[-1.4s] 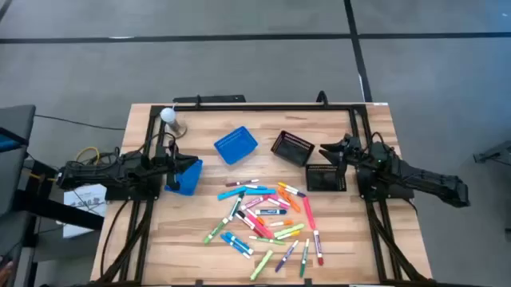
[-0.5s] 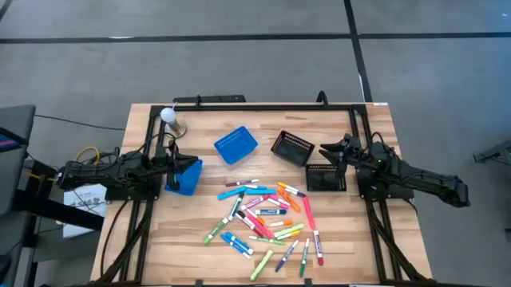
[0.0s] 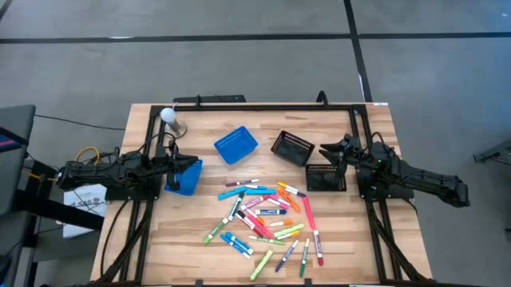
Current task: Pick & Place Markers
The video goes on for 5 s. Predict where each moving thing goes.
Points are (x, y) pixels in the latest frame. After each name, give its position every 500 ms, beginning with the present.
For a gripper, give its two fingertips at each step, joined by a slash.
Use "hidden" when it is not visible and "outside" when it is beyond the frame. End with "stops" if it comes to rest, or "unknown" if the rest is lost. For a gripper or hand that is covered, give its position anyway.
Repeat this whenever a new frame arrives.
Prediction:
robot's left gripper: (198, 158)/(198, 159) (198, 158)/(198, 159) (198, 158)/(198, 159) (198, 158)/(198, 159) (198, 158)/(198, 159) (200, 166)/(200, 167) (203, 157)/(202, 162) (234, 178)/(233, 186) (227, 191)/(228, 197) (225, 193)/(226, 200) (224, 191)/(225, 194)
robot's right gripper: (318, 151)/(320, 146) (318, 151)/(320, 146) (318, 151)/(320, 146) (318, 151)/(320, 146) (318, 151)/(320, 146) (318, 151)/(320, 146) (322, 142)/(323, 139) (328, 133)/(329, 130) (318, 152)/(317, 146) (282, 162)/(282, 155) (275, 163)/(275, 156)

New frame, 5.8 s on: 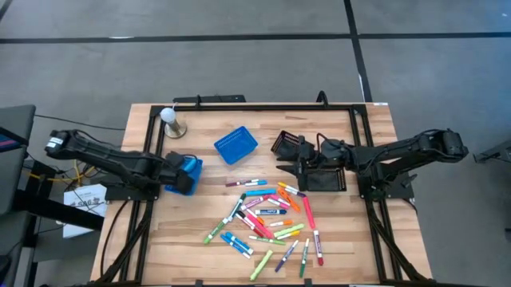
light blue highlighter: (260, 192) (260, 192) (260, 192) (259, 193) (252, 191) (245, 189) (242, 187) (241, 186) (241, 185) (236, 182) (208, 176)
robot's left gripper: (181, 175)/(184, 178) (181, 178)/(186, 182) (208, 167)/(211, 172) (218, 169)/(221, 175) (231, 177)/(232, 183) (239, 181)/(241, 190) (239, 184)/(240, 191) (240, 183)/(241, 189) (241, 184)/(241, 187) (238, 184)/(239, 187) (198, 171)/(200, 174)
robot's right gripper: (276, 167)/(276, 160) (270, 172)/(270, 166) (267, 192)/(267, 186) (269, 196)/(269, 191) (261, 193)/(261, 190) (251, 192)/(251, 189) (249, 191)/(249, 188) (249, 188)/(249, 185) (248, 187)/(248, 183) (248, 188)/(248, 181) (250, 191)/(250, 180)

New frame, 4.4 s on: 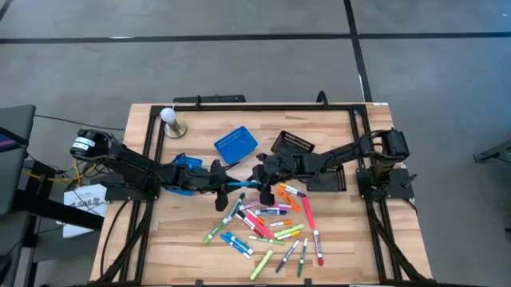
light blue highlighter: (242, 183) (214, 177) (186, 171) hidden hidden (197, 176) stops
thin blue and white marker: (255, 183) (255, 183) (255, 183) (255, 183) (255, 183) (255, 183) (255, 183) (255, 183) (255, 183) (248, 167) (241, 150)
thin maroon marker: (242, 183) (242, 183) (242, 183) (242, 183) (242, 183) (242, 183) (242, 183) (242, 183) (240, 182) (238, 177) (237, 171)
robot's left gripper: (240, 184)/(241, 187) (206, 177)/(208, 179) (180, 168)/(182, 170) (183, 170)/(187, 173) (197, 174)/(202, 178) (219, 179)/(221, 183) (231, 196)/(233, 200) (236, 194)/(237, 199) stops
robot's right gripper: (247, 186)/(247, 181) (250, 191)/(250, 180) (250, 191)/(250, 181) (250, 190)/(249, 181) (249, 190)/(249, 181) (247, 197)/(246, 188) (247, 204)/(244, 197) (257, 187)/(257, 180) (261, 187)/(260, 182) (248, 174)/(248, 172) (246, 148)/(246, 145)

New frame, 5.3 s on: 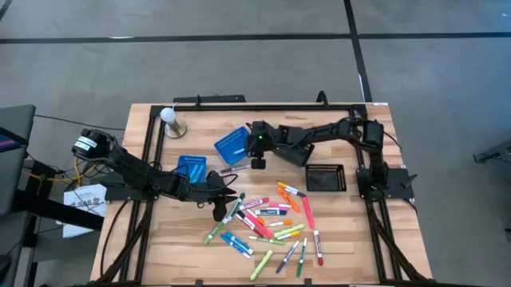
thin maroon marker: (236, 169) (237, 171) (237, 171) (238, 172) (246, 169) (266, 161) (285, 152) (297, 148) stops
pink Expo marker: (255, 203) (255, 203) (255, 203) (255, 203) (255, 203) (255, 203) (255, 203) (255, 203) (255, 203) (255, 197) (253, 185)
robot's right gripper: (244, 151)/(245, 145) (241, 166)/(240, 159) (248, 170)/(248, 165) (249, 171)/(248, 168) (260, 174)/(260, 173) (299, 149)/(300, 148) (306, 154)/(307, 152) (290, 165)/(293, 156) (268, 205)/(268, 197) (261, 204)/(261, 198) (255, 184)/(255, 182)

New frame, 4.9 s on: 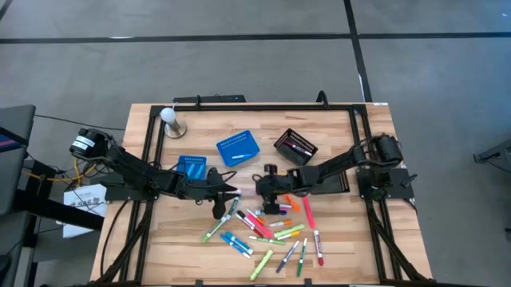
pink Expo marker: (255, 191) (248, 158) (246, 148) (244, 147) stops
dark green Expo marker: (234, 206) (234, 205) (234, 205) (234, 205) (234, 205) (234, 205) (233, 201) (231, 174) (234, 157) (239, 157) (241, 158)
robot's left gripper: (238, 190)/(239, 194) (240, 183)/(241, 188) (240, 183)/(241, 188) (239, 190)/(241, 195) (240, 192)/(241, 198) (236, 196)/(238, 203) (235, 197)/(237, 203) (239, 167)/(241, 171) (247, 148)/(248, 152) (245, 148)/(248, 153) (251, 157)/(253, 163)
robot's right gripper: (256, 193)/(256, 190) (251, 149)/(251, 147) (252, 152)/(252, 148) (249, 156)/(249, 148) (267, 170)/(265, 163) (282, 186)/(281, 180) (277, 186)/(276, 180) stops

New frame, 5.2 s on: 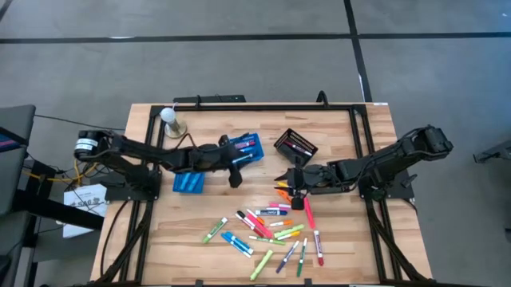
thin blue and white marker: (244, 149) (244, 149) (243, 148) (242, 147) (241, 148) (241, 148) (241, 147) (239, 148) (235, 144) (244, 165) (249, 176)
pink Expo marker: (242, 145) (242, 145) (240, 143) (238, 142) (237, 144) (236, 144) (237, 142) (236, 141) (230, 144) stops
blue plastic basket: (244, 149) (244, 149) (241, 148) (238, 147) (237, 149) (237, 149) (237, 147) (237, 147) (232, 148) stops
robot's left gripper: (250, 154)/(252, 160) (243, 146)/(245, 149) (240, 152)/(241, 155) (237, 153)/(237, 155) (239, 148)/(239, 148) (237, 148)/(238, 149) (233, 152)/(235, 155) (233, 153)/(234, 154) (237, 144)/(238, 146) (248, 168)/(248, 169) (250, 176)/(250, 178)
robot's right gripper: (274, 187)/(274, 181) (272, 184)/(272, 177) (272, 182)/(272, 176) (272, 182)/(272, 176) (272, 182)/(272, 176) (271, 182)/(272, 176) (271, 183)/(271, 177) (271, 183)/(271, 177) (271, 183)/(271, 177) (265, 182)/(266, 176) (251, 182)/(250, 176)

